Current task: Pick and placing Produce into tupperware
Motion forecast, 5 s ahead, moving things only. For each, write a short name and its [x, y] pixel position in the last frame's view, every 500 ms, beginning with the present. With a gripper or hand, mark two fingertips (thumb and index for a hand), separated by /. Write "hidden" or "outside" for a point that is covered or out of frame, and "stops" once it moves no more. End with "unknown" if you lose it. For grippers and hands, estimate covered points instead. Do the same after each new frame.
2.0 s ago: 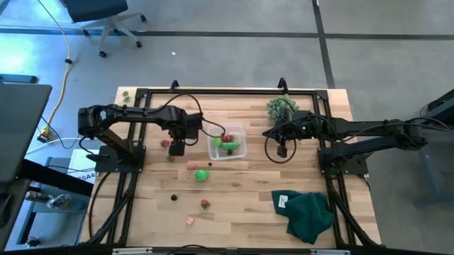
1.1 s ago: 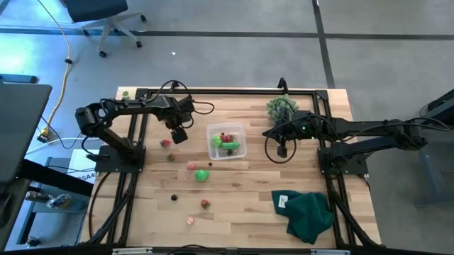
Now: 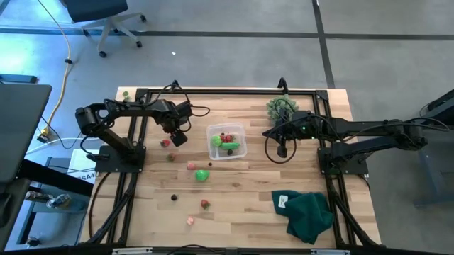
robot's left gripper: [171, 130]/[176, 137] [171, 131]/[175, 138] [173, 132]/[176, 136] [172, 135]/[175, 139] [172, 135]/[175, 140] [170, 137]/[173, 142] [170, 137]/[173, 141] [171, 136]/[173, 141] [171, 136]/[173, 140] [173, 132]/[175, 136] [190, 120]/[191, 125]

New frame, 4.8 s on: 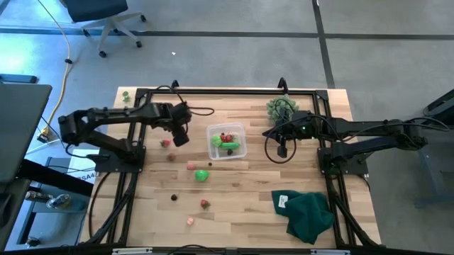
robot's left gripper: [180, 125]/[182, 130] [206, 119]/[207, 124] [220, 133]/[219, 138] [225, 142]/[224, 146] [223, 144]/[222, 149] [223, 144]/[222, 149] [224, 143]/[222, 151] [218, 139]/[215, 146] [204, 145]/[202, 152] [202, 162]/[201, 169] [197, 170]/[195, 179]

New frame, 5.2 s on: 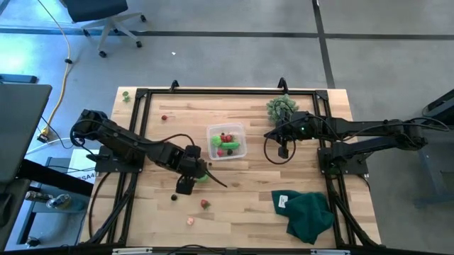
green toy pepper: [202, 175] [202, 175] [202, 175] [202, 175] [202, 175] [202, 175] hidden hidden hidden hidden [222, 136]
robot's left gripper: [200, 167]/[197, 181] [202, 166]/[199, 181] [204, 167]/[201, 182] [204, 168]/[201, 183] [204, 167]/[201, 182] [204, 168]/[201, 180] [203, 169]/[201, 178] [203, 168]/[201, 178] [201, 171]/[199, 181] [208, 158]/[205, 169] [217, 136]/[214, 148]

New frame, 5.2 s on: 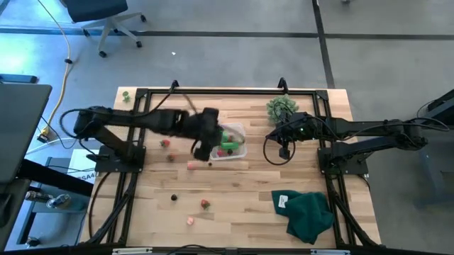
green toy pepper: [222, 136] [229, 140] [227, 144] [225, 148] [225, 149] [225, 149] [224, 152] stops
robot's left gripper: [224, 131]/[221, 142] [230, 134]/[227, 144] [227, 139]/[224, 149] [226, 142]/[222, 151] [226, 141]/[223, 151] [226, 140]/[223, 151] [226, 135]/[222, 147] [215, 131]/[212, 141] [191, 110]/[192, 119] [167, 98]/[171, 104] [167, 110]/[171, 114]

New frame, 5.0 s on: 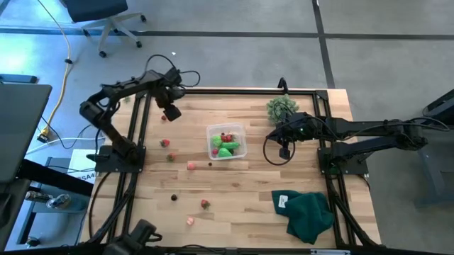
human hand: outside outside outside outside outside outside outside outside [155, 254]/[151, 249] [151, 253]/[146, 246] [150, 250]/[144, 242]
robot's left gripper: [167, 110]/[171, 114] [166, 110]/[170, 115] [162, 113]/[167, 118] [161, 114]/[166, 118] [169, 116]/[174, 119] [175, 115]/[181, 118] [172, 116]/[178, 117] [164, 119]/[170, 118] [163, 122]/[169, 120] [165, 122]/[170, 119] [163, 122]/[166, 117]

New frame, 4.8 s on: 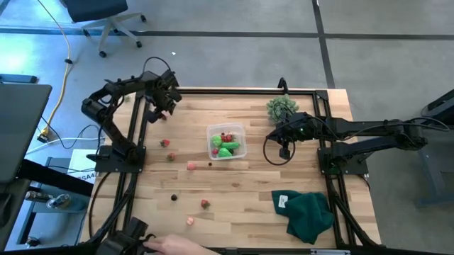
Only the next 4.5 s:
human hand: [149, 253]/[143, 244] [153, 245]/[145, 240] [155, 239]/[146, 237] [155, 237]/[145, 235] [153, 243]/[147, 235] [157, 250]/[149, 238] [155, 254]/[151, 242] outside outside outside
robot's left gripper: [165, 120]/[170, 116] [164, 123]/[166, 118] [165, 119]/[167, 114] [167, 120]/[168, 114] [174, 117]/[177, 112] [172, 111]/[177, 107] [176, 95]/[182, 98] [176, 102]/[177, 108] [166, 106]/[168, 111] [166, 107]/[168, 113]

